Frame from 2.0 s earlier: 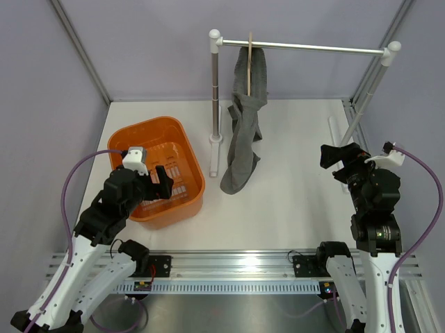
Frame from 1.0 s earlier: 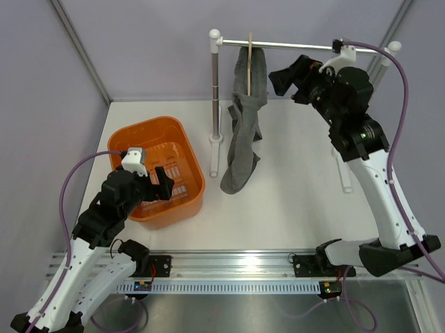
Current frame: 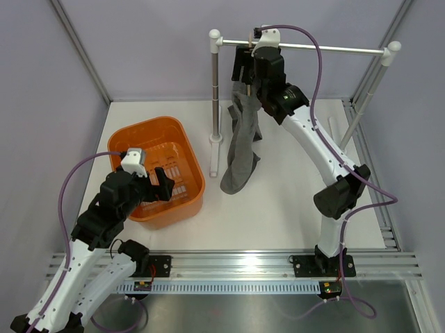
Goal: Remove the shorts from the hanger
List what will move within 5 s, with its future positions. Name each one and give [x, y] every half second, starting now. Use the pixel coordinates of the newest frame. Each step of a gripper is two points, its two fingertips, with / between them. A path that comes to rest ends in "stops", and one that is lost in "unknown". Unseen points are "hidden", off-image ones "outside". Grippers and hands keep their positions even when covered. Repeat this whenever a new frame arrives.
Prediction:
grey shorts: [245, 121] [245, 121] [244, 125] [258, 133] [269, 180] [274, 200] [275, 203] [276, 203] [277, 205] [279, 205] [284, 210]
beige hanger: [250, 78] [250, 78] [251, 80] [269, 95] [276, 143] [283, 164] [284, 166] [284, 167] [287, 168] [288, 166] [288, 161]
robot's left gripper: [148, 180]/[173, 181] [148, 180]/[173, 181] [148, 180]/[173, 181] [147, 173]/[173, 175] [184, 146]/[209, 151] [224, 138]/[250, 143] [236, 134]/[261, 139] [248, 132]/[258, 134] [253, 138]/[255, 138] [253, 128]/[254, 128] [252, 142]/[253, 142]
robot's right gripper: [236, 65]/[258, 66] [245, 65]/[251, 65] [251, 66]/[252, 66] [266, 72]/[267, 72] [268, 124]/[269, 124] [277, 149]/[278, 149] [279, 150]/[280, 150] [279, 151]/[280, 151] [281, 152]/[282, 152] [283, 152]/[284, 152] [289, 152]/[290, 152]

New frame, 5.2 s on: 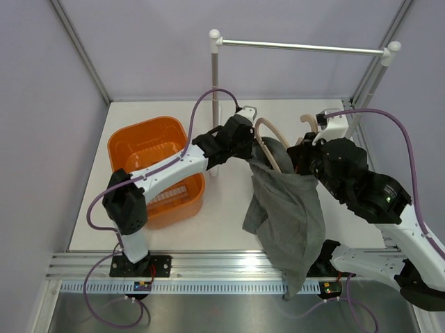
grey shorts: [286, 212] [276, 211] [248, 198] [173, 131] [148, 137] [159, 155] [157, 126] [166, 143] [158, 150] [153, 160] [148, 170]
beige hanger: [288, 160] [284, 134] [290, 122] [296, 124] [300, 131] [305, 138] [305, 142] [301, 147] [299, 151] stops
robot's left gripper: [250, 150]/[250, 150] [274, 200]/[274, 200] [243, 164]/[243, 164] [125, 44]/[125, 44] [137, 87]/[138, 87] [156, 94]/[156, 94] [121, 40]/[122, 40] [134, 81]/[134, 81] [105, 97]/[105, 97] [93, 100]/[93, 100] [111, 113]/[136, 102]
robot's right gripper: [291, 148]/[292, 148] [281, 114]/[282, 114] [296, 89]/[298, 89] [303, 95]/[304, 96] [301, 107]/[302, 107] [313, 110]/[314, 110] [311, 113]/[312, 113] [303, 119]/[304, 119] [301, 123]/[302, 123] stops

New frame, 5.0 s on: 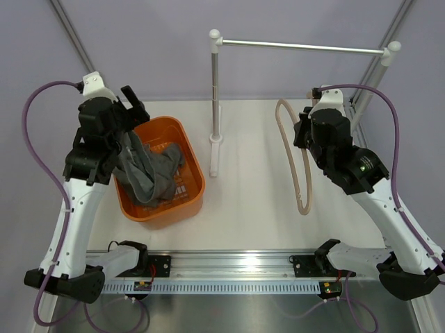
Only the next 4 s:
grey shorts: [148, 171] [153, 169] [157, 169] stops
beige hanger: [296, 153] [289, 138] [283, 115] [276, 91] [266, 85] [267, 87] stops
robot's left gripper: [115, 114]/[141, 104] [137, 131]/[162, 130] [140, 158]/[165, 161] [140, 164]/[165, 167] [138, 164]/[163, 167] [138, 164]/[163, 167] [138, 164]/[163, 167] [141, 163]/[165, 165] [148, 168]/[171, 168]
robot's right gripper: [298, 126]/[299, 126] [285, 121]/[286, 120] [277, 91]/[278, 91] [271, 67]/[272, 67] [262, 61]/[263, 61] [262, 66]/[263, 66] [260, 69]/[271, 68] [282, 78]/[298, 78] [310, 125]/[337, 130]

